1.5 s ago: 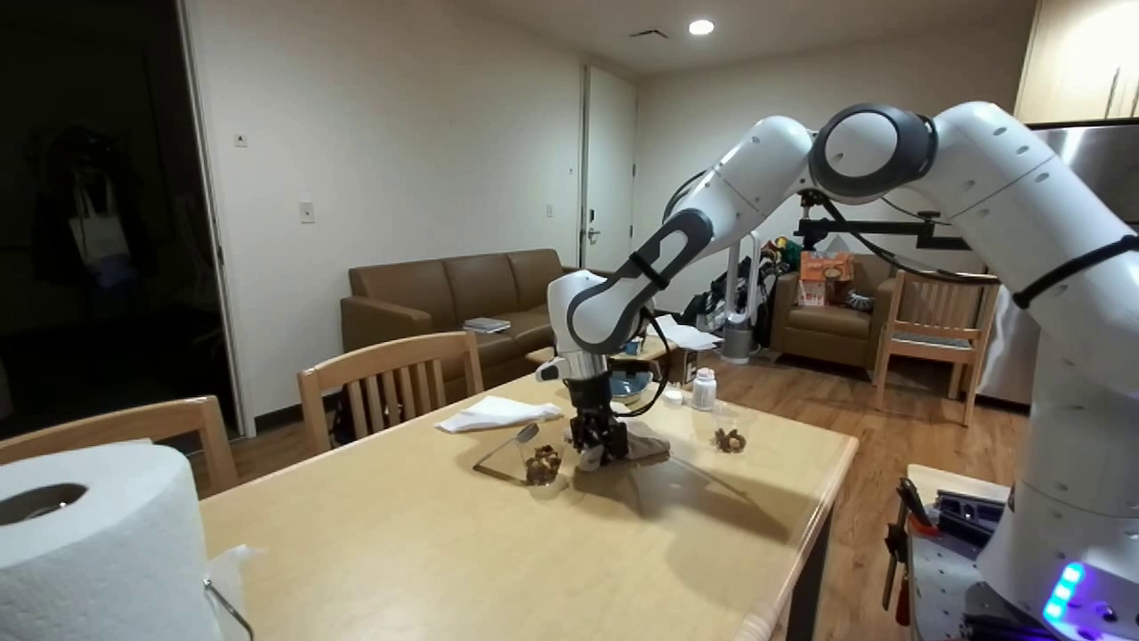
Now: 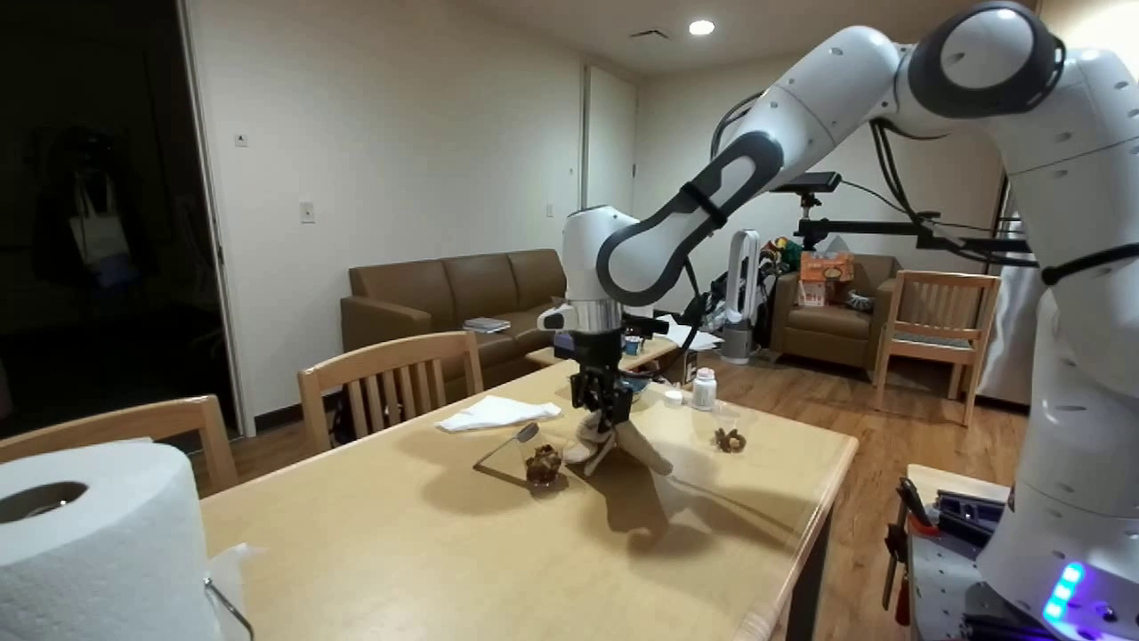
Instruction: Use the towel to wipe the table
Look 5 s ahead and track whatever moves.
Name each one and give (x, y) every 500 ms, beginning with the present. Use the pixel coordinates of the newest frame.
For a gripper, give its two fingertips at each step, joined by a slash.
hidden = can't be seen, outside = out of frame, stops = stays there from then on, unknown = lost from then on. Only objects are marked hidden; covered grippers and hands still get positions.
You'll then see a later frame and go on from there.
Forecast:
beige towel: (612, 443) (623, 465) (633, 486) (642, 506) (641, 504) (639, 502) stops
gripper: (604, 435)/(604, 435) (626, 426)/(626, 426) (638, 465)/(638, 465) (629, 524)/(636, 524) (615, 520)/(644, 522) (606, 511)/(650, 513) (605, 505)/(648, 508) (587, 487)/(629, 492) (530, 452)/(558, 468) (542, 495)/(553, 515) (560, 498)/(564, 519)

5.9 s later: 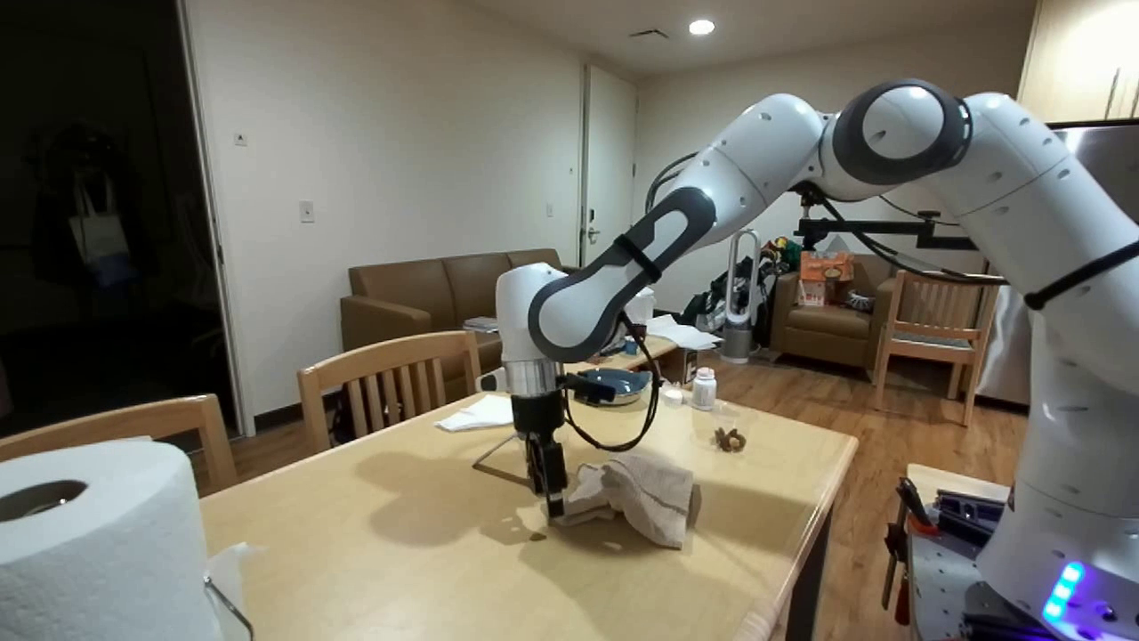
gripper: (544, 492)/(556, 515) (522, 456)/(537, 479) (546, 507)/(546, 536) (547, 503)/(546, 531) (573, 497)/(572, 533) (655, 512)/(658, 558) (654, 511)/(656, 557) (661, 494)/(659, 534) (666, 512)/(667, 553) (661, 526)/(662, 556) (668, 542)/(668, 553)

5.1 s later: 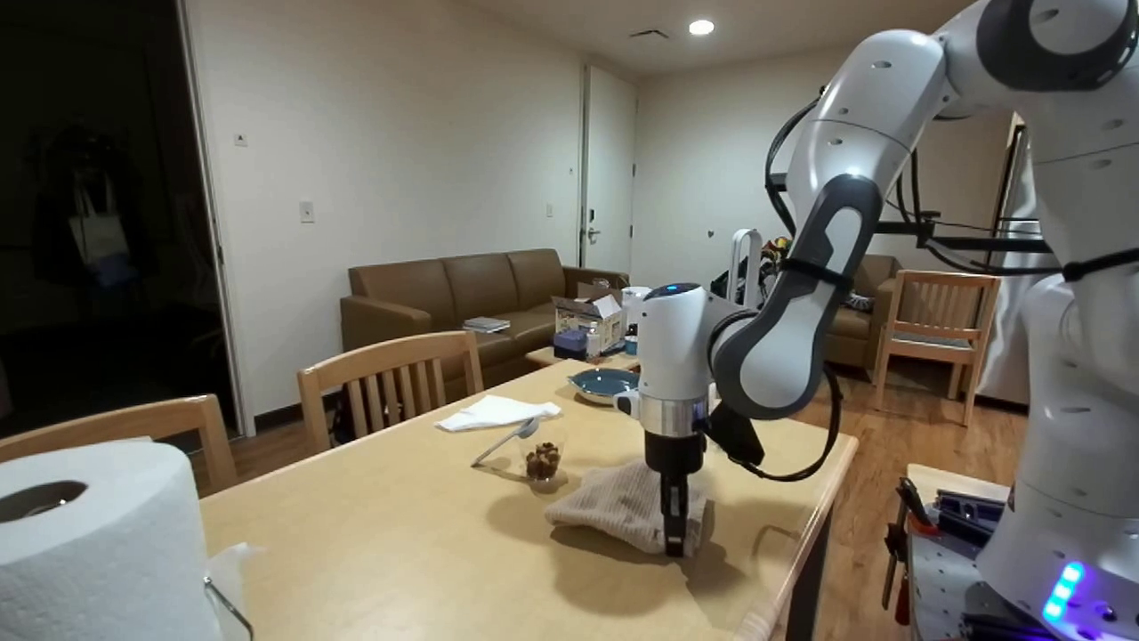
beige towel: (635, 504) (686, 521) (737, 538) (730, 510) (723, 481) (703, 448) (645, 453) (584, 462) (605, 474) (640, 501) (676, 530)
gripper: (673, 546)/(673, 553) (748, 575)/(749, 583) (807, 575)/(809, 583) (774, 499)/(777, 506) (754, 441)/(757, 447) (726, 387)/(729, 394) (664, 387)/(670, 394) (596, 391)/(602, 398) (611, 399)/(618, 406) (709, 468)/(716, 475) (752, 498)/(759, 505)

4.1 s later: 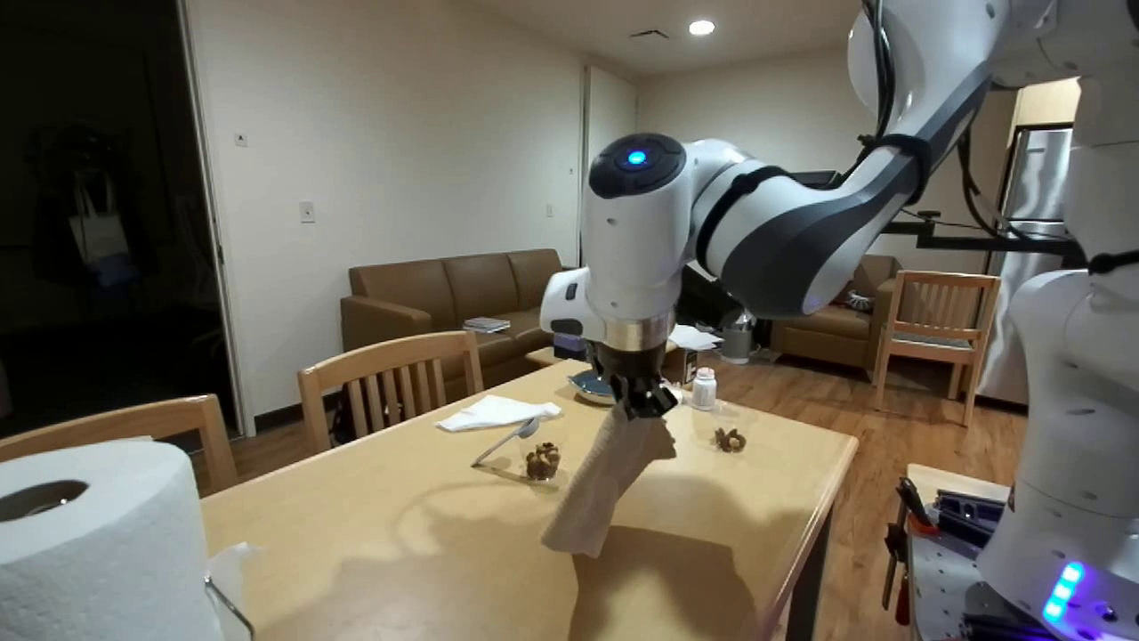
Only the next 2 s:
beige towel: (609, 475) (645, 505) (680, 534) (714, 552) (747, 569)
gripper: (623, 406)/(630, 413) (719, 477)/(726, 483) (756, 501)/(763, 507) (824, 540)/(839, 549) (822, 542)/(867, 564)

